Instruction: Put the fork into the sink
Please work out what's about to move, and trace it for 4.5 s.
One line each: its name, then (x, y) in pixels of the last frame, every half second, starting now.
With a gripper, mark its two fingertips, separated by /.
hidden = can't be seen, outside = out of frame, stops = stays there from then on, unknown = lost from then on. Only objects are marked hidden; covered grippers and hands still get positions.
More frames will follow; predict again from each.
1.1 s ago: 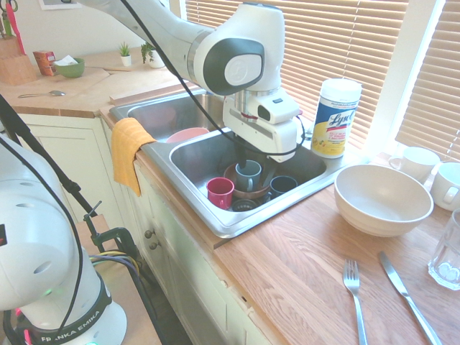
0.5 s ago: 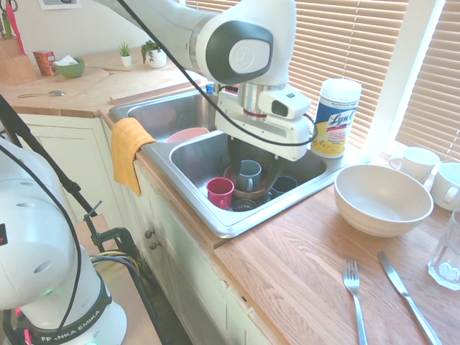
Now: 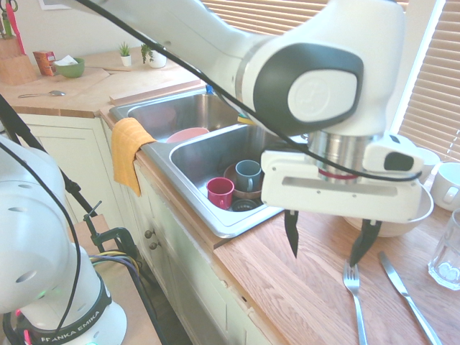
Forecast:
silver fork: (356, 300) (356, 300) (356, 300) (354, 302) (343, 290) (327, 270) (311, 251) (263, 166) (262, 173) (258, 183)
gripper: (353, 262)/(302, 254) (370, 288)/(321, 277) (368, 302)/(320, 287) (358, 303)/(327, 293) (355, 300)/(338, 294) (347, 299)/(347, 299) (316, 226)/(316, 226) (258, 146)/(258, 146) (267, 170)/(267, 170) (262, 181)/(262, 181)

